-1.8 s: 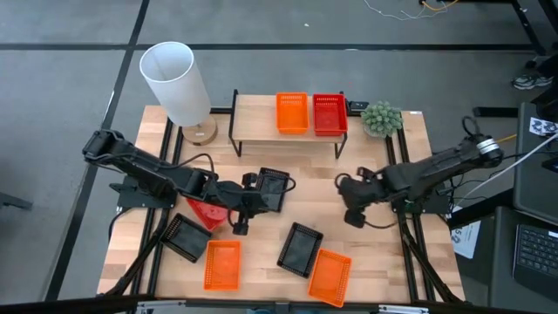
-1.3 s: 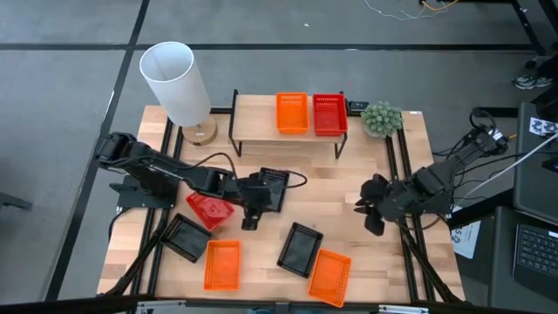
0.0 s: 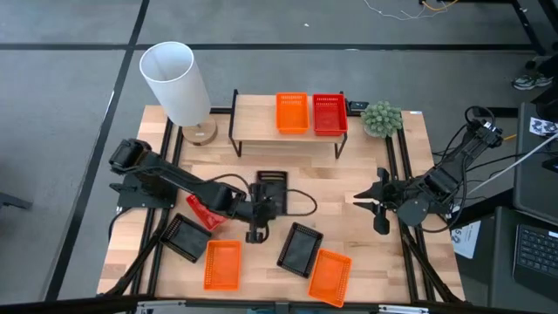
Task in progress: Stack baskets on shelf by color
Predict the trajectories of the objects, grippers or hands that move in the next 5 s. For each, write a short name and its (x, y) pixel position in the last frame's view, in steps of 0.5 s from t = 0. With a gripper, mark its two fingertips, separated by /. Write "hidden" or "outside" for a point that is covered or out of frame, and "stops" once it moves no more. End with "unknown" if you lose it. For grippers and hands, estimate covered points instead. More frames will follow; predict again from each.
black plastic basket: (271, 193) (259, 130) (256, 108) stops
robot's left gripper: (272, 214)/(272, 214) (263, 150)/(263, 150) (258, 119)/(258, 119) (259, 132)/(259, 132) (258, 133)/(258, 133) (256, 132)/(256, 136) (256, 129)/(256, 133) (259, 131)/(259, 135) (282, 197)/(280, 201) (297, 241)/(295, 246) (295, 248)/(292, 256)

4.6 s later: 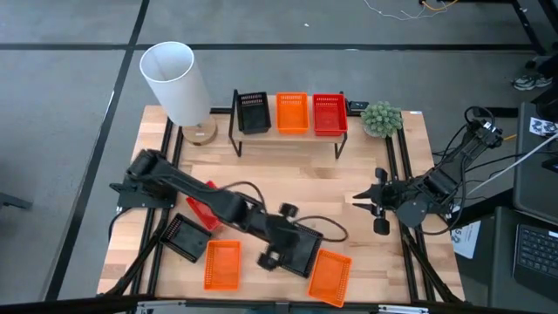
black plastic basket: (300, 249) (300, 249) (300, 249) (300, 249) (302, 247) (306, 234) (303, 201) (297, 166) (290, 147) (272, 122) (258, 105)
robot's left gripper: (298, 242)/(296, 247) (295, 249)/(292, 257) (299, 263)/(295, 272) (296, 267)/(293, 275) (296, 263)/(293, 271) (295, 263)/(295, 264) (303, 220)/(303, 220) (293, 188)/(293, 188) (289, 168)/(289, 168) (273, 131)/(273, 131) (263, 117)/(263, 117)
robot's right gripper: (353, 204)/(353, 198) (352, 202)/(352, 197) (353, 209)/(353, 204) (352, 213)/(353, 208) (351, 214)/(352, 209) (352, 219)/(352, 214) (354, 232)/(354, 226) (352, 238)/(351, 232) (348, 229)/(347, 222) stops

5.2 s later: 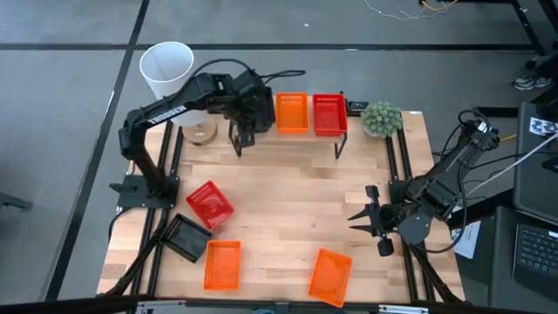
robot's left gripper: (257, 126)/(257, 126) (254, 119)/(254, 119) (255, 125)/(255, 125) (256, 125)/(257, 128) (262, 123)/(263, 127) (255, 126)/(256, 130) (253, 121)/(254, 126) (250, 122)/(251, 126) (245, 117)/(246, 121) (237, 103)/(238, 107) (228, 101)/(230, 105)

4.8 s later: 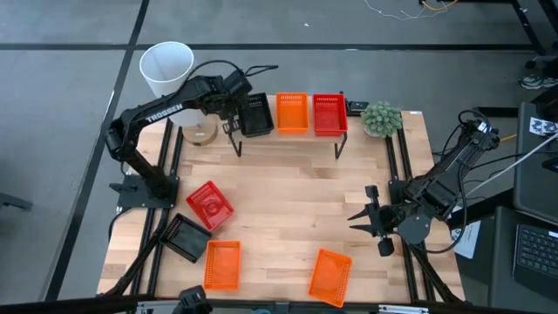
red plastic basket: (210, 205) (210, 205) (210, 205) (210, 205) (210, 205) (210, 205) (210, 205) (210, 205) (210, 205) (251, 207) (269, 206)
robot's left gripper: (229, 104)/(231, 108) (232, 106)/(233, 110) (237, 101)/(238, 105) (240, 92)/(242, 96) (253, 118)/(254, 122) (245, 116)/(246, 120) (264, 118)/(264, 122) (240, 178)/(241, 182) (211, 201)/(212, 204) (274, 195)/(274, 198) (235, 218)/(236, 221)

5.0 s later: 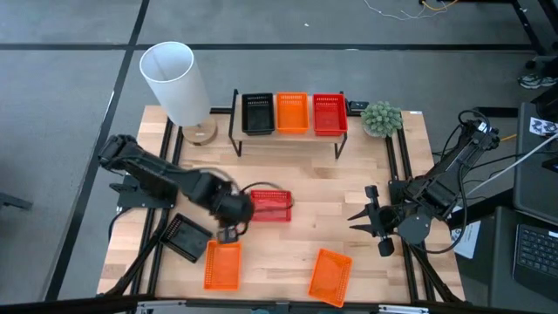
black plastic basket: (186, 237) (186, 237) (189, 236) (226, 218) (248, 206) stops
red plastic basket: (269, 206) (269, 206) (269, 206) (282, 205) (290, 204) (290, 204) (290, 204) (290, 204) (290, 204) (290, 204) (296, 197)
orange plastic basket: (222, 265) (222, 265) (222, 265) (231, 267) (235, 268) stops
robot's left gripper: (235, 218)/(236, 221) (206, 230)/(208, 232) (206, 230)/(209, 231) (267, 206)/(268, 208) (266, 218)/(267, 221) (252, 212)/(252, 215) (247, 196)/(247, 199) (247, 187)/(247, 189) stops
robot's right gripper: (350, 227)/(348, 221) (350, 227)/(348, 221) (350, 227)/(348, 221) (350, 227)/(348, 221) (348, 227)/(346, 220) (309, 225)/(308, 219) (279, 226)/(279, 220) (277, 221)/(278, 216) (273, 223)/(274, 214) (274, 223)/(277, 212) (289, 220)/(292, 209)

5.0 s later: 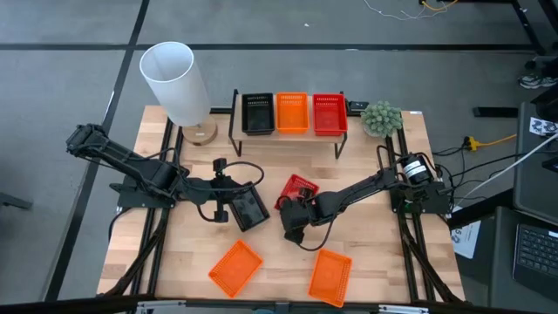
red plastic basket: (296, 197) (297, 194) (301, 194) (315, 175) (340, 124) (336, 94) (331, 98) (332, 107) (330, 112) stops
robot's right gripper: (289, 220)/(292, 209) (291, 214)/(294, 206) (303, 216)/(303, 216) (311, 198)/(312, 198) (335, 143)/(335, 143) (333, 121)/(333, 121) (330, 120)/(330, 120) (332, 129)/(332, 128) (332, 129)/(332, 124) (333, 133)/(334, 124) (333, 134)/(334, 125)

